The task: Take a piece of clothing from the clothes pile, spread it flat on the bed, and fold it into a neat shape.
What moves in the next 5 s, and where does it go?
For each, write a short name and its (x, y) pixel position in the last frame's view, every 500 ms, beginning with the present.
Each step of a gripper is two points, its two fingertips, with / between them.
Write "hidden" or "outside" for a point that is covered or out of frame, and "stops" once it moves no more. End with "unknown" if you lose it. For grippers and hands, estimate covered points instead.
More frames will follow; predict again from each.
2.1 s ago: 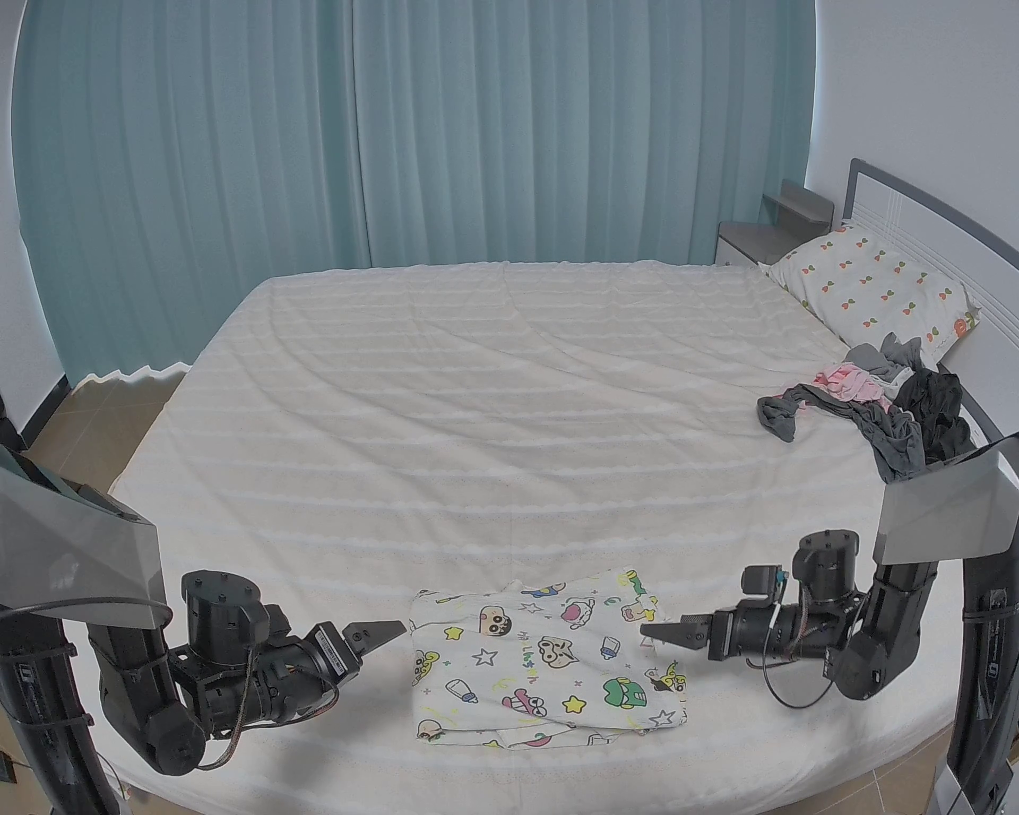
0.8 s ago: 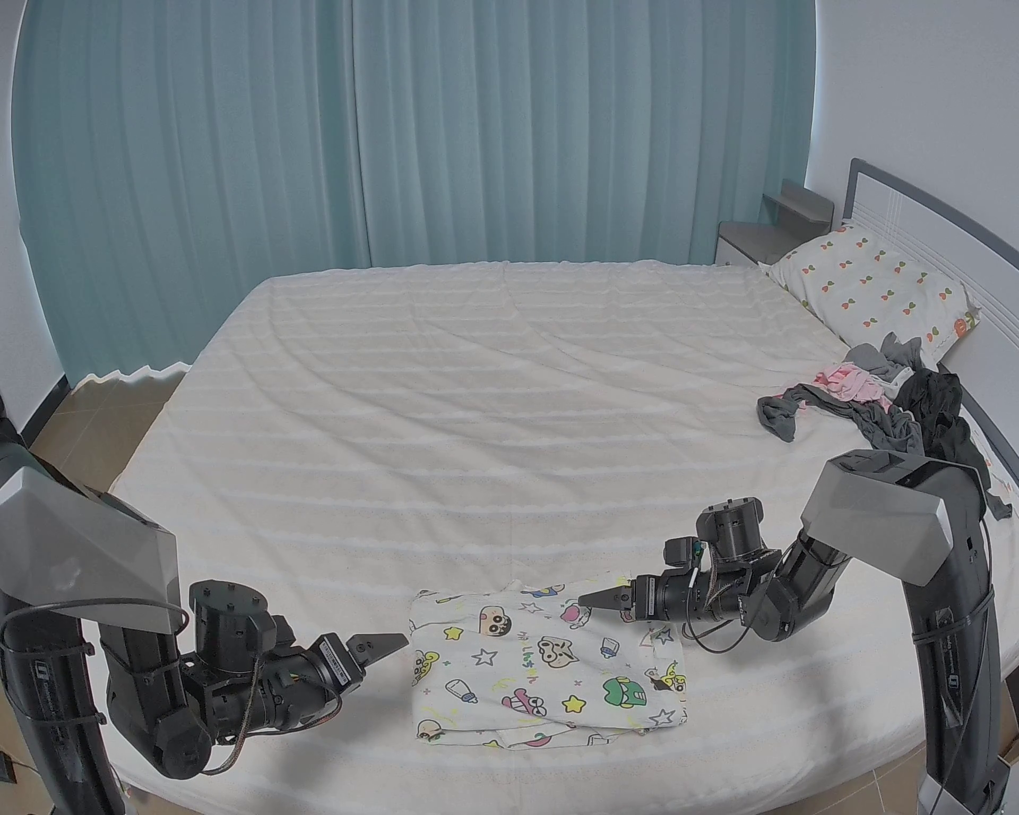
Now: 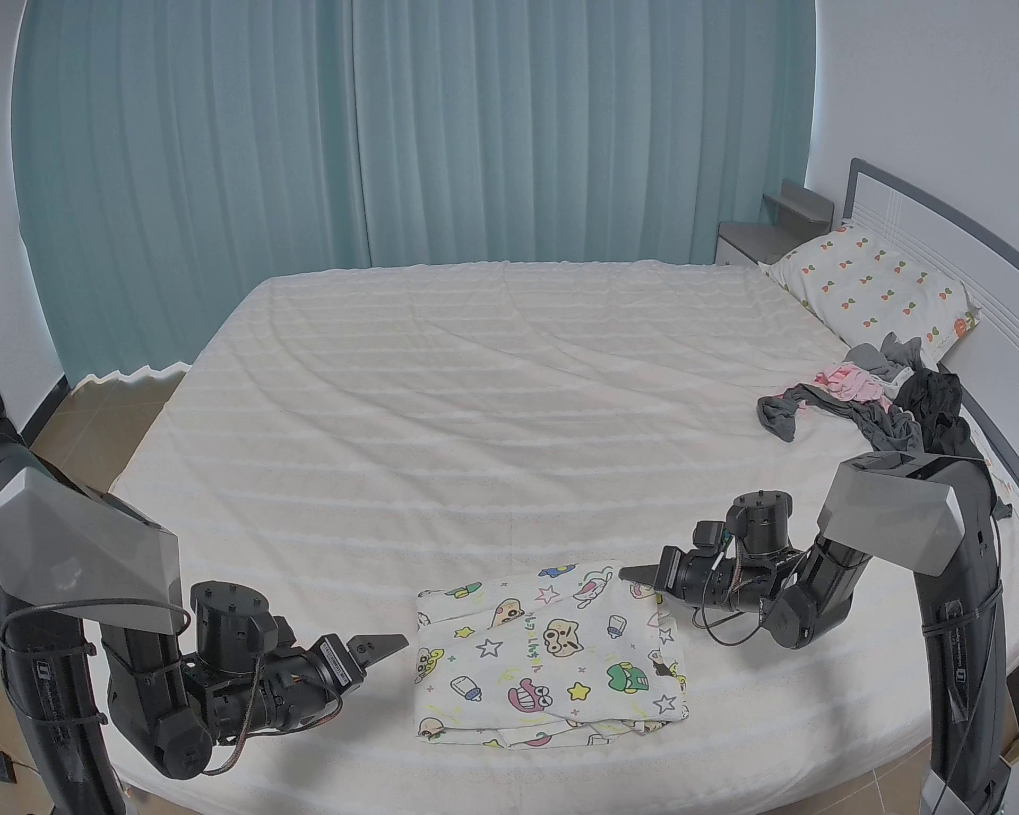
robot's right gripper: (625, 572)/(627, 573) (645, 572)/(647, 573) (650, 577)/(653, 579) (640, 594)/(682, 619) (628, 678)/(680, 685) (659, 688)/(662, 688) (688, 712)/(690, 712) (652, 714)/(704, 711) (633, 721)/(687, 709) (665, 716)/(667, 716) (685, 723)/(688, 723)

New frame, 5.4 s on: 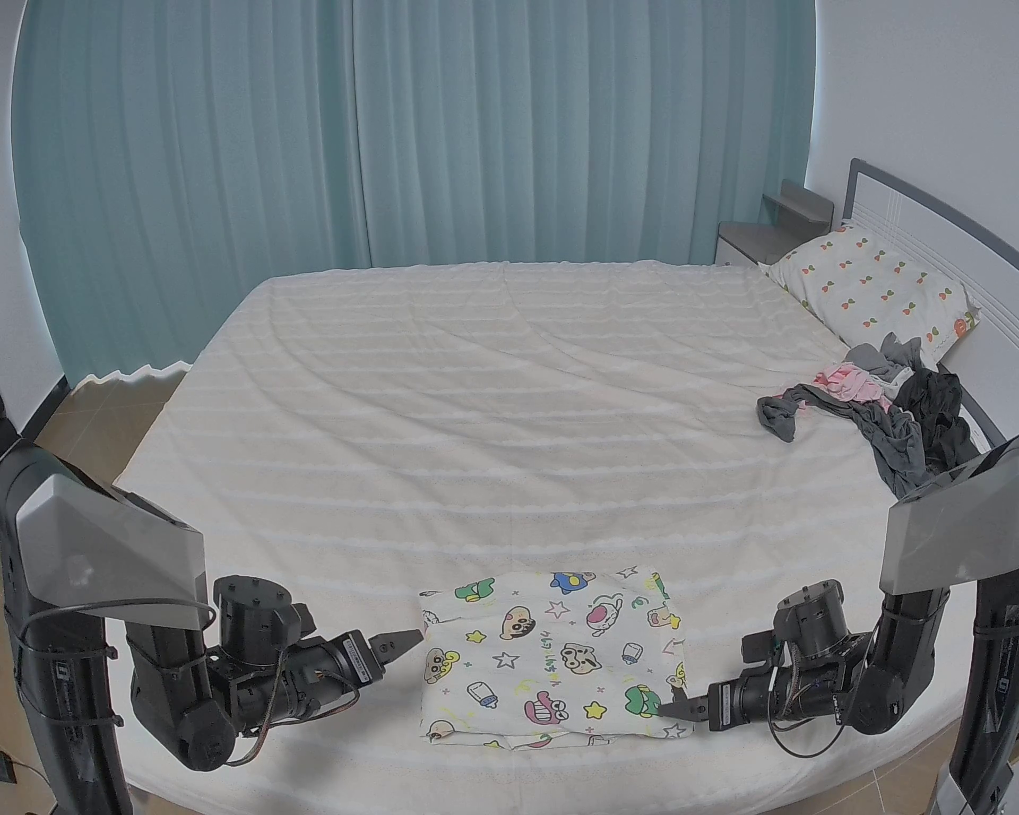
white cartoon-print garment: (554, 659) (554, 659) (554, 659) (554, 661) (555, 664) (560, 669) (567, 669) (575, 663) (587, 657) (592, 659) (585, 671)
robot's left gripper: (362, 660)/(420, 637) (395, 649)/(459, 635) (426, 640)/(493, 630) (445, 644)/(497, 637) (473, 654)/(477, 653) (477, 648)/(482, 647) (485, 639)/(490, 638) (494, 635)/(498, 634) (511, 628)/(516, 627) (516, 632)/(520, 631) (494, 645)/(498, 644)
robot's right gripper: (659, 701)/(711, 690) (636, 662)/(692, 657) (610, 651)/(668, 652) (596, 672)/(650, 670) (605, 662)/(609, 662) (610, 652)/(614, 653) (614, 645)/(618, 645) (622, 637)/(626, 638) (635, 626)/(639, 627) (638, 626)/(642, 626) (629, 642)/(633, 643)

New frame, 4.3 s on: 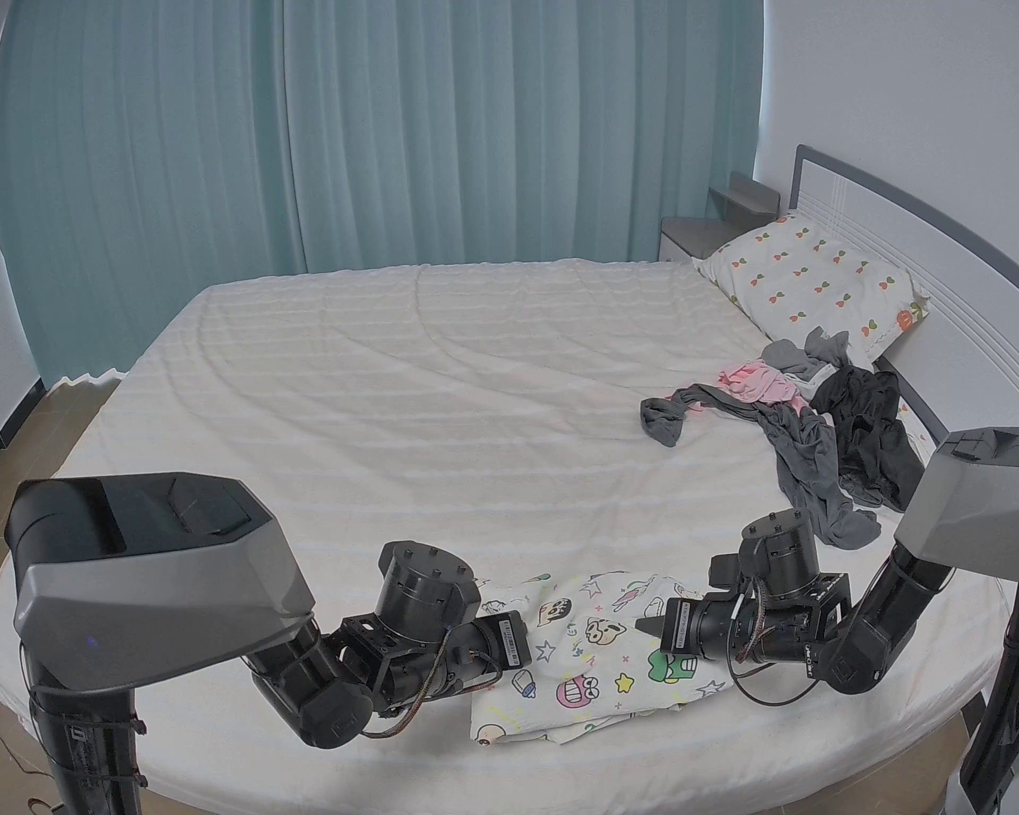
white cartoon-print garment: (594, 654) (589, 667) (580, 678) stops
robot's left gripper: (517, 629)/(521, 628) (501, 638)/(505, 637) (485, 653)/(492, 651) (421, 671)/(496, 663) (387, 693)/(464, 702) (374, 683)/(450, 689) (287, 595)/(357, 578) (150, 569)/(222, 556) (16, 617)/(72, 607) outside/(36, 663) (28, 669)/(95, 696)
robot's right gripper: (639, 623)/(643, 623) (633, 634)/(637, 635) (629, 653)/(633, 653) (626, 664)/(690, 658) (658, 699)/(722, 675) (672, 671)/(738, 649) (738, 551)/(809, 538) (861, 512)/(929, 504) (976, 545)/outside (992, 652)/outside (937, 712)/(997, 653)

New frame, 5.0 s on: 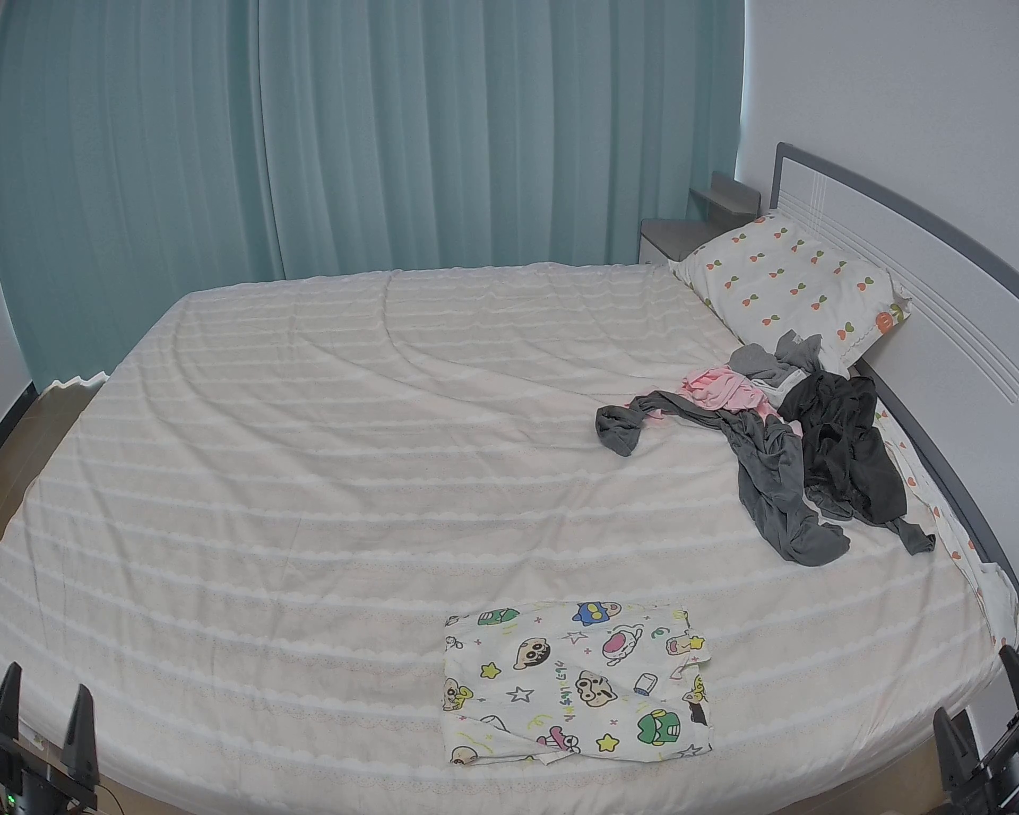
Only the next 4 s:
robot's left gripper: (28, 669)/(95, 696) (47, 678)/(122, 719) stops
robot's right gripper: (937, 712)/(997, 653) (964, 682)/outside (964, 682)/outside (952, 692)/(1017, 640) (969, 674)/outside (953, 691)/(1008, 652) stops

